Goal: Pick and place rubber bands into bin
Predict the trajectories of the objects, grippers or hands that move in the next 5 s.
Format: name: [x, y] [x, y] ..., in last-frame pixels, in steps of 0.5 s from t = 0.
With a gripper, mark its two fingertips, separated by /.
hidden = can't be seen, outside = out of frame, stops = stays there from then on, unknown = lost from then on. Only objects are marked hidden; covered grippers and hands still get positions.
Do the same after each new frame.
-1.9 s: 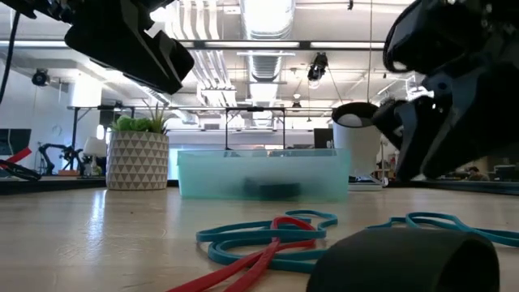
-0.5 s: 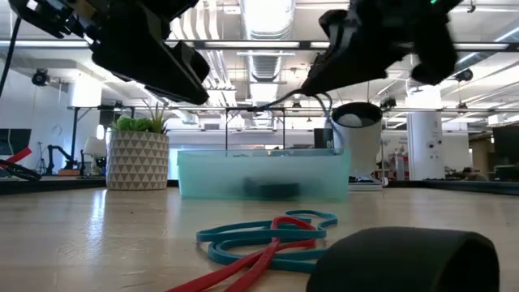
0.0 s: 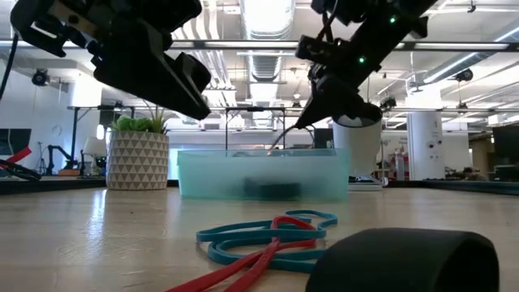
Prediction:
teal rubber band: hidden hidden hidden hidden hidden [504, 221] [456, 158] [322, 123] [311, 126] [295, 140] hidden
robot's left gripper: [206, 117]/[197, 113] [206, 117]/[197, 113] [205, 119]/[196, 116] [208, 120]/[199, 118] [209, 120]/[200, 117] [209, 121]/[200, 119] [209, 122]/[200, 119] [208, 122]/[200, 119] [207, 123]/[199, 121] [206, 125]/[198, 123] [203, 130]/[194, 129]
robot's right gripper: [298, 126]/[298, 126] [315, 143]/[312, 140] [403, 102]/[392, 106] outside outside outside [415, 109]/[415, 109] [323, 66]/[323, 66] [312, 90]/[312, 90] [306, 108]/[306, 108] [299, 120]/[299, 118]

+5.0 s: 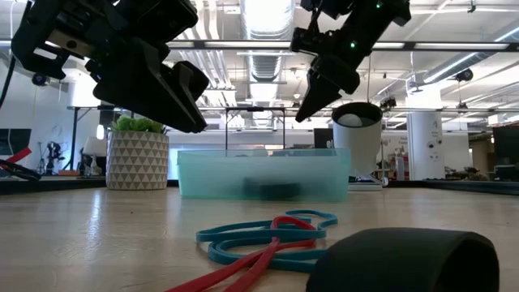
teal rubber band: [269, 227] [269, 227] [269, 227] [269, 227] [269, 227] [268, 227] [266, 227] [264, 226] [267, 213] [278, 178] [289, 144]
red rubber band: [250, 260] [250, 260] [250, 260] [250, 260] [250, 260] [250, 259] [249, 259] [248, 258] [252, 259] [260, 261] [269, 264]
robot's left gripper: [203, 130]/[194, 129] [196, 141]/[186, 139] [209, 122]/[201, 120] stops
robot's right gripper: [299, 120]/[299, 118] [307, 85]/[304, 85] [354, 65]/[336, 74] [344, 156]/[326, 156] [326, 210]/[311, 206] [327, 217]/[313, 214] [330, 217]/[316, 214] [342, 277]/[330, 272] [340, 211]/[340, 211] [313, 77]/[313, 77] [294, 71]/[294, 71]

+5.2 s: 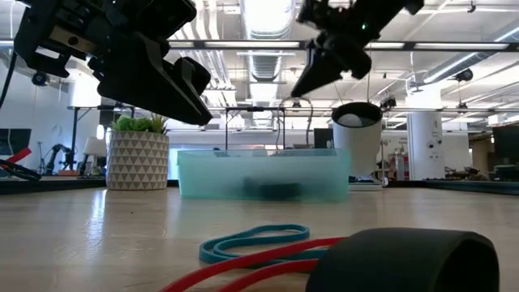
wide black band: [404, 263] [404, 263] [404, 263] [404, 263] [404, 263] [404, 263] [404, 263] [404, 263] [403, 264] [402, 266] [390, 179]
robot's left gripper: [209, 123]/[200, 121] [207, 125]/[198, 123] [207, 125]/[198, 123] [207, 125]/[198, 123] [208, 124]/[199, 122] [208, 124]/[199, 122] [221, 104]/[213, 100] [218, 109]/[210, 106] stops
robot's right gripper: [294, 94]/[294, 94] [299, 123]/[298, 123] [303, 105]/[297, 107] [323, 120]/[306, 124] [371, 204]/[345, 206] [403, 193]/[373, 198] [455, 192]/[412, 196] [461, 143]/[369, 165] outside/[372, 223] [480, 273]/[387, 263] [406, 185]/[404, 185]

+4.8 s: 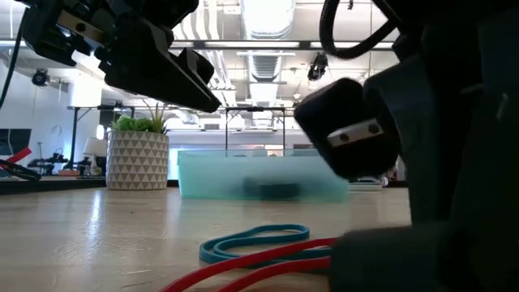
wide black band: [422, 260] [342, 58] [289, 101] [295, 122] hidden hidden hidden hidden hidden hidden hidden
robot's left gripper: [218, 109]/[210, 106] [218, 109]/[210, 106] [219, 108]/[211, 105] [218, 109]/[210, 106] [218, 109]/[210, 106] [236, 78]/[229, 72] [211, 115]/[202, 113] [226, 170]/[212, 170] [270, 192]/[259, 194] [288, 236]/[277, 241] [301, 239]/[292, 244]
robot's right gripper: [436, 252]/[431, 252] [350, 67]/[349, 67] [292, 98]/[292, 98] [296, 119]/[297, 118] [299, 130]/[302, 127] [301, 134]/[303, 130] [300, 135]/[297, 131] [311, 104]/[303, 104] [374, 34]/[355, 43] [413, 17]/[390, 27] [412, 15]/[391, 25]

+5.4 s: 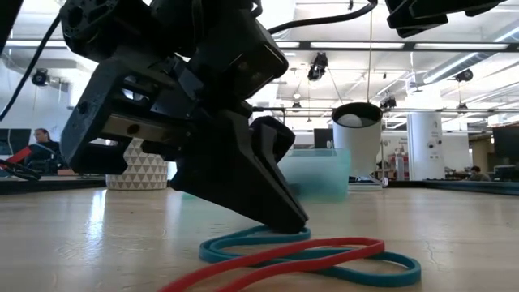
teal rubber band: [308, 257] [333, 230] [313, 157] [277, 103] [265, 120] [258, 130] hidden hidden hidden hidden hidden
red rubber band: [272, 264] [277, 260] [249, 255] [203, 256] [203, 256] [203, 256] [203, 256] [203, 256] [204, 256] [205, 256] [213, 256]
robot's left gripper: [293, 245]/[293, 245] [313, 170]/[313, 170] [295, 81]/[295, 81] [282, 1]/[282, 1] [277, 58]/[277, 58] [255, 104]/[255, 105] [238, 108]/[230, 103] [219, 142]/[194, 137] [231, 229]/[205, 232] [260, 237]/[237, 242] [277, 229]/[262, 235]
robot's right gripper: [410, 17]/[392, 26] [411, 23]/[394, 30] [412, 29]/[397, 35] [411, 32]/[399, 36] [411, 34]/[399, 38] [411, 38]/[401, 42] [412, 43]/[402, 46] [403, 55]/[395, 56] [401, 50]/[393, 52] stops

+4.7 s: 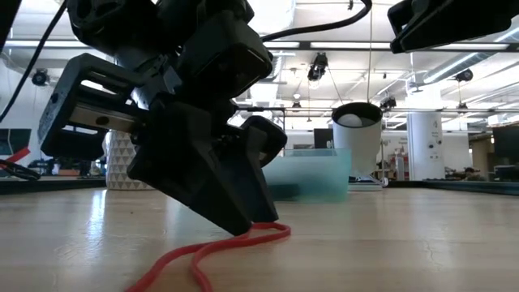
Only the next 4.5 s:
red rubber band: [206, 256] [217, 256] [219, 256] [219, 257] [227, 258] [241, 259] [249, 259] [242, 258] [241, 254] [242, 251]
robot's left gripper: [265, 235]/[242, 240] [276, 230]/[272, 231] [283, 216]/[272, 218] [289, 227]/[269, 229] [303, 252]/[283, 257] [351, 248]/[334, 255] [351, 236]/[337, 241] [321, 189]/[305, 191] [322, 215]/[313, 223] [295, 236]/[290, 239]

